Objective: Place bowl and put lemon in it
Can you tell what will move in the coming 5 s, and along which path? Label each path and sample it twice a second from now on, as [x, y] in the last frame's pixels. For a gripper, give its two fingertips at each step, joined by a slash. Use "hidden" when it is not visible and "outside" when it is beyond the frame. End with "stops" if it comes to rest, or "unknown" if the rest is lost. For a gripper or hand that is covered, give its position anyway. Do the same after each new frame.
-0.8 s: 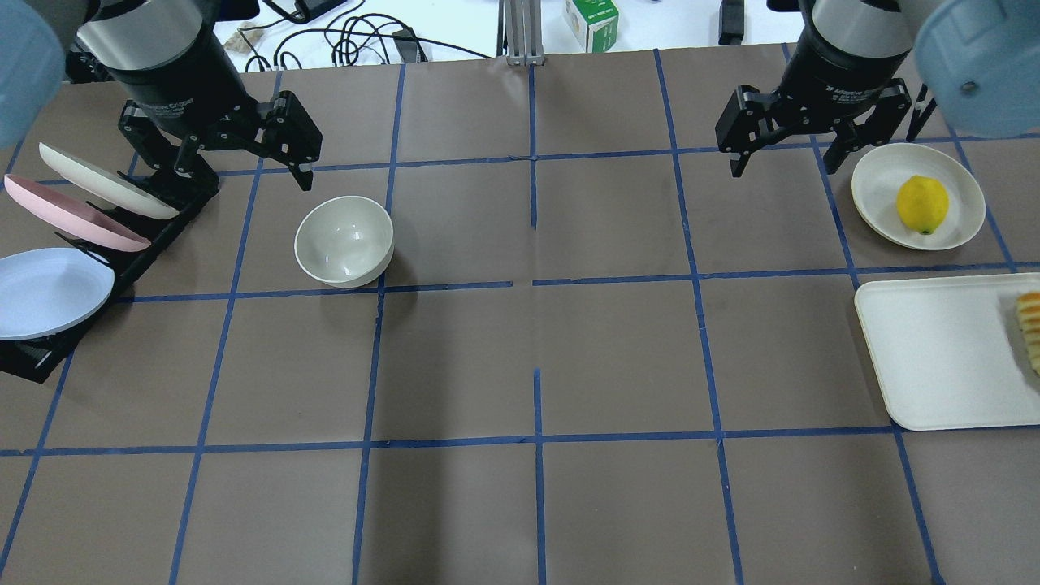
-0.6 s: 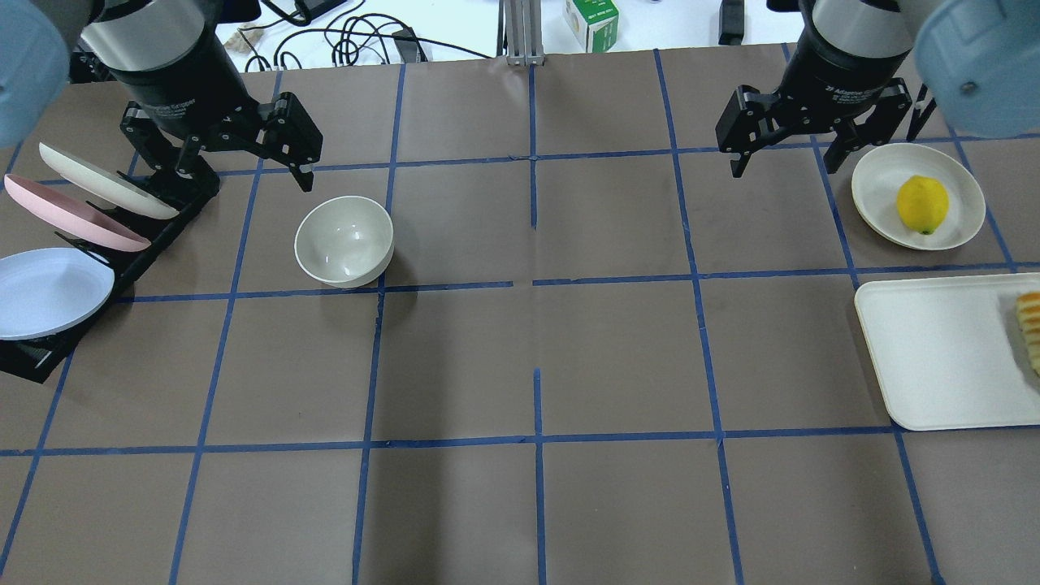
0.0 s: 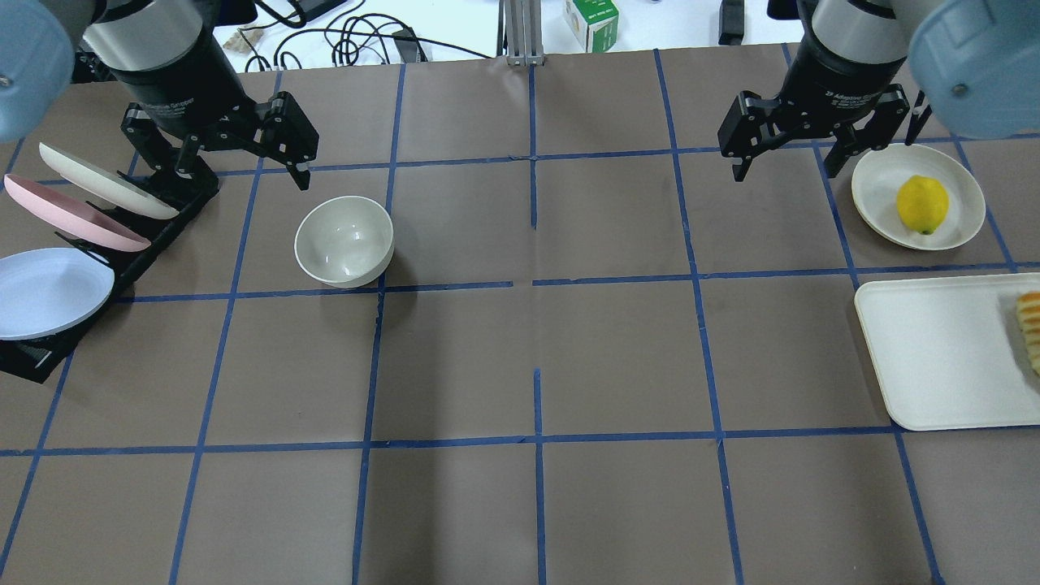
white bowl: [344, 240] [344, 240] [344, 240] [344, 240] [344, 240] [348, 239] [355, 232] [450, 229] [489, 238] [512, 249] [528, 257]
yellow lemon: [921, 203] [921, 203] [921, 203] [921, 203] [921, 203] [921, 203] [921, 203] [937, 192] [908, 180] [867, 168] [809, 166]
robot's left gripper: [220, 190]/[304, 184] [227, 182]/[297, 178] [252, 202]/[310, 199] [274, 235]/[327, 233] [290, 248]/[335, 245] [318, 249]/[319, 249] [317, 243]/[317, 243] [404, 241]/[404, 241] [477, 255]/[477, 255] [487, 264]/[487, 264] [475, 264]/[493, 260]
robot's right gripper: [740, 176]/[824, 173] [815, 164]/[895, 168] [888, 167]/[959, 167] [910, 175]/[975, 172] [899, 184]/[960, 181] [894, 198]/[953, 196] [897, 204]/[940, 203] [910, 193]/[952, 193] [910, 174]/[955, 174] [861, 162]/[907, 163] [778, 157]/[826, 158]

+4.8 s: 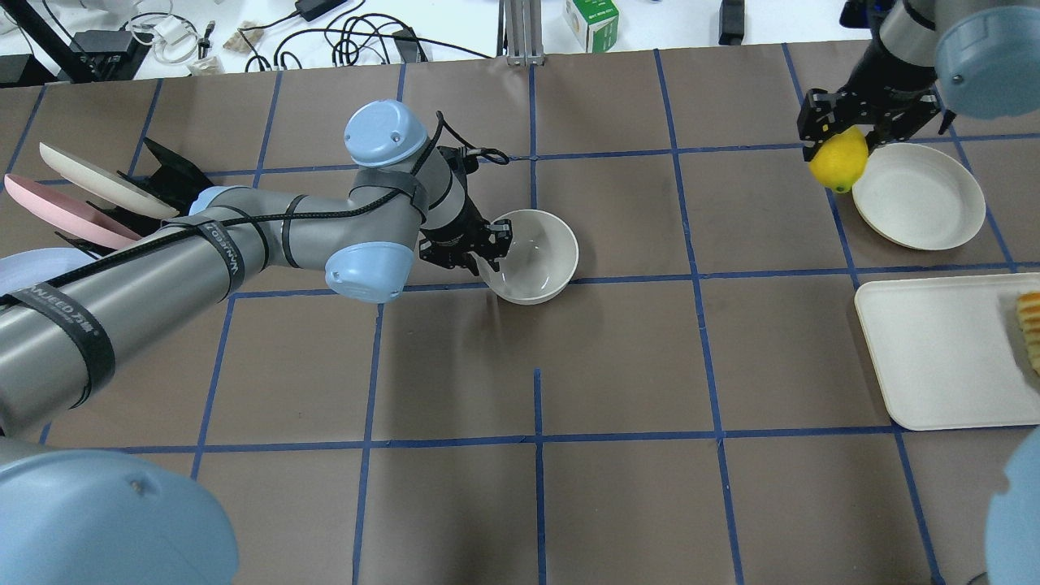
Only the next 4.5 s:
yellow lemon: [839, 159] [741, 182] [644, 204] [561, 228] [529, 253] [525, 252] [523, 263] stops
robot's left gripper: [486, 267]/[489, 266] [421, 244]/[474, 231] [294, 210]/[361, 208] [229, 192]/[308, 189] [222, 176]/[303, 174] [232, 179]/[311, 178] stops
robot's right gripper: [806, 157]/[854, 158] [717, 165]/[765, 165] [620, 194]/[667, 198] [533, 224]/[575, 227] [509, 251]/[549, 253] [505, 247]/[547, 248] [504, 231]/[562, 233] [594, 185]/[660, 191] [704, 145]/[780, 159] [736, 156]/[819, 166]

